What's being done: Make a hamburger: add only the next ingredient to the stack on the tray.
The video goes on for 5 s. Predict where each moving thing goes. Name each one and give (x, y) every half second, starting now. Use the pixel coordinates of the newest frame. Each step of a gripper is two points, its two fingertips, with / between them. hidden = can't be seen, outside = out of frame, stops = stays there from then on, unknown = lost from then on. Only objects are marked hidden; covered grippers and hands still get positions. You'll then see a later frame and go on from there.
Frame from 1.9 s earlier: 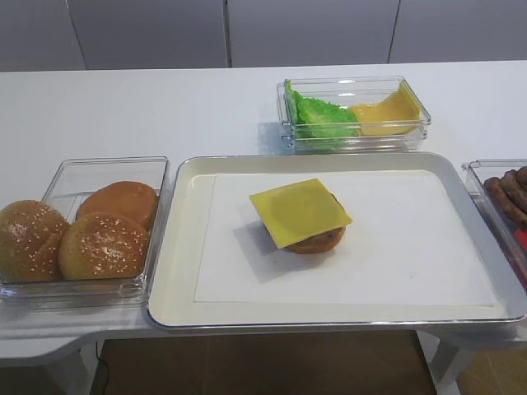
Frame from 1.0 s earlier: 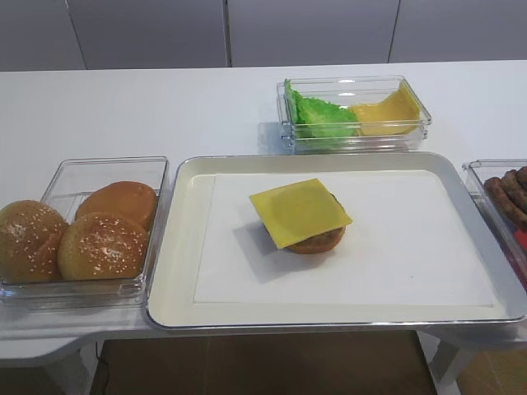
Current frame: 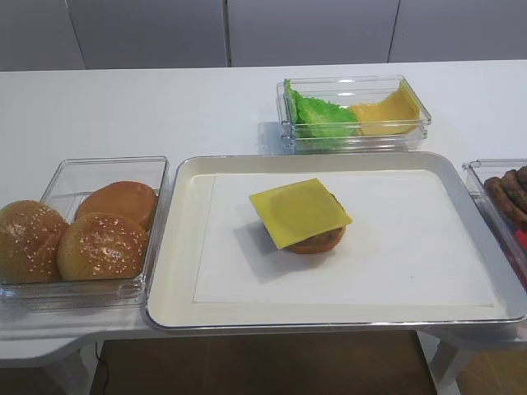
sesame top bun: (30, 242) (30, 242) (30, 242) (30, 243) (31, 244) (31, 243) (30, 239) (27, 218) (55, 175) (164, 161) (259, 151)
robot's left gripper: outside outside/(8, 213) outside/(25, 213) outside/(27, 196) (0, 221)/(34, 213) (3, 231)/(31, 224) (8, 228)/(27, 223) (7, 216)/(25, 212) (15, 138)/(27, 134) (137, 123)/(147, 117) (249, 141)/(257, 134)

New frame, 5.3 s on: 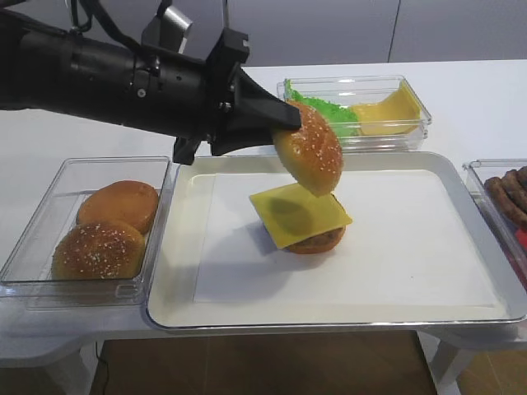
sesame top bun: (308, 148) (322, 156) (321, 173) (317, 180) (313, 182) (311, 190) (308, 195) (303, 196) (299, 199) (306, 202) (306, 202)
robot's left gripper: (289, 134)/(297, 125) (303, 140)/(309, 131) (304, 159)/(310, 150) (303, 165)/(308, 156) (297, 169)/(303, 160) (294, 180)/(300, 171) (292, 181)/(301, 168) (283, 183)/(303, 155) (278, 185)/(299, 160) (282, 192)/(306, 169) (279, 192)/(306, 169)

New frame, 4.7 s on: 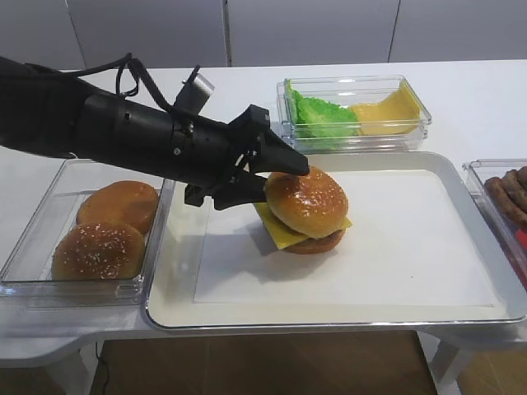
robot's left gripper: (281, 191)/(306, 169) (278, 192)/(305, 169) (268, 188)/(295, 166) (244, 164)/(272, 145) (180, 116)/(214, 105) (43, 151)/(88, 151) outside outside outside stops

